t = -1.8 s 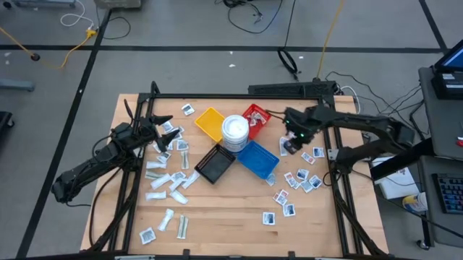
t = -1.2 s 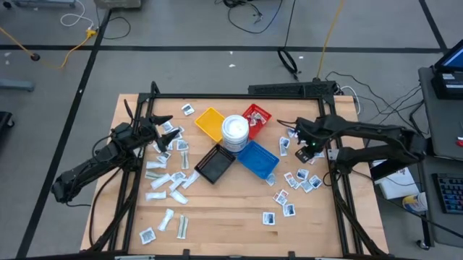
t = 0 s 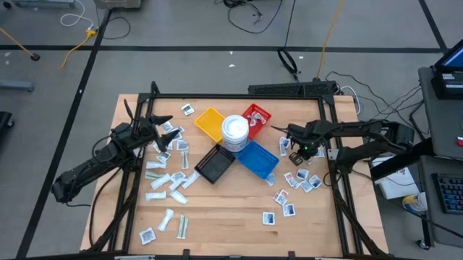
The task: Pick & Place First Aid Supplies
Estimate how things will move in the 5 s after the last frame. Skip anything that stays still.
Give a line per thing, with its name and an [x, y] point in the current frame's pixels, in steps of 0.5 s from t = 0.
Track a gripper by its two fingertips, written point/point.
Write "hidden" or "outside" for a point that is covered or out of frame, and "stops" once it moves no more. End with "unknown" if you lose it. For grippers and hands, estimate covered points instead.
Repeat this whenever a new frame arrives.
red and white packet: [309, 158] [309, 153] [304, 143] [281, 128] [266, 118] [260, 118] [258, 121] [256, 122] stops
robot's right gripper: [305, 155]/[305, 155] [307, 149]/[307, 149] [306, 142]/[306, 142] [279, 124]/[279, 124] [263, 107]/[263, 107] [255, 112]/[255, 112] [252, 116]/[254, 114] [252, 116]/[257, 112] [261, 115]/[266, 112] [272, 114]/[278, 112] [275, 130]/[281, 128]

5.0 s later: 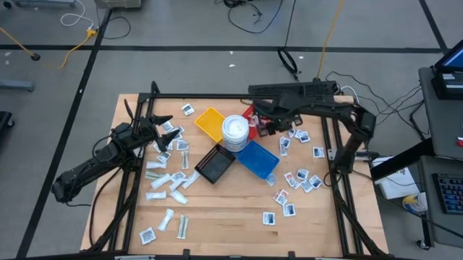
robot's right gripper: [275, 130]/[281, 128] [283, 150]/[290, 148] [288, 165]/[294, 162] [287, 175]/[292, 172] [285, 176]/[289, 174] [287, 175]/[287, 174] [286, 172]/[286, 172] [281, 173]/[282, 172] stops

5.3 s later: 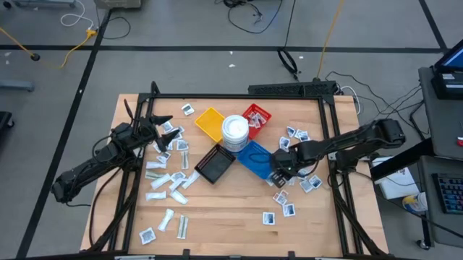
red and white packet: [288, 178] [293, 172] [283, 149] [270, 127] [259, 117] stops
robot's right gripper: [282, 174]/[282, 174] [292, 165]/[292, 165] [282, 145]/[282, 145] [267, 118]/[267, 118] [257, 110]/[257, 110] [250, 114]/[250, 114] [248, 115]/[253, 111] [257, 115]/[260, 111] [268, 126]/[271, 121] [280, 150]/[283, 145] [285, 166]/[287, 160]

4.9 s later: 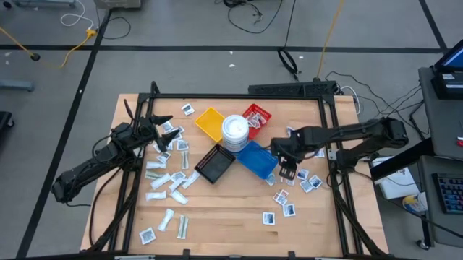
red and white packet: [289, 181] hidden hidden hidden hidden [297, 181] [303, 174] [288, 157] [272, 141] [257, 124] [256, 125]
robot's right gripper: [285, 165]/[287, 159] [285, 176]/[288, 170] [286, 182]/[288, 176] [286, 181]/[287, 178] [288, 179]/[288, 179] [295, 173]/[295, 173] [300, 163]/[300, 163] [293, 151]/[293, 151] [277, 129]/[277, 129] [261, 114]/[261, 114] [256, 119]/[256, 119]

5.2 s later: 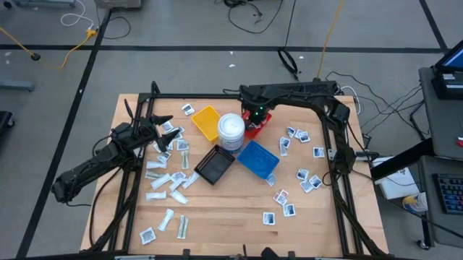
robot's right gripper: [253, 121]/[254, 121] [252, 122]/[256, 118] [266, 120]/[270, 117] [280, 128]/[285, 127] [277, 140]/[283, 139] [276, 171]/[283, 170] [284, 184]/[291, 184] [280, 193]/[286, 193] [280, 196]/[286, 196] [285, 195]/[285, 195] [282, 191]/[282, 191]

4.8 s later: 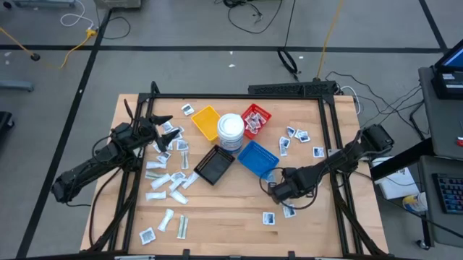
red and white packet: hidden [286, 193] [296, 182] [289, 162] [273, 136] [266, 131] [259, 127] [254, 123] stops
robot's right gripper: [283, 193]/[283, 193] [286, 187]/[286, 187] [296, 176]/[296, 176] [290, 156]/[290, 156] [274, 129]/[274, 129] [259, 112]/[259, 112] [252, 117]/[252, 117] [251, 119]/[255, 115] [261, 121]/[266, 117] [279, 131]/[284, 128] [278, 146]/[282, 141]

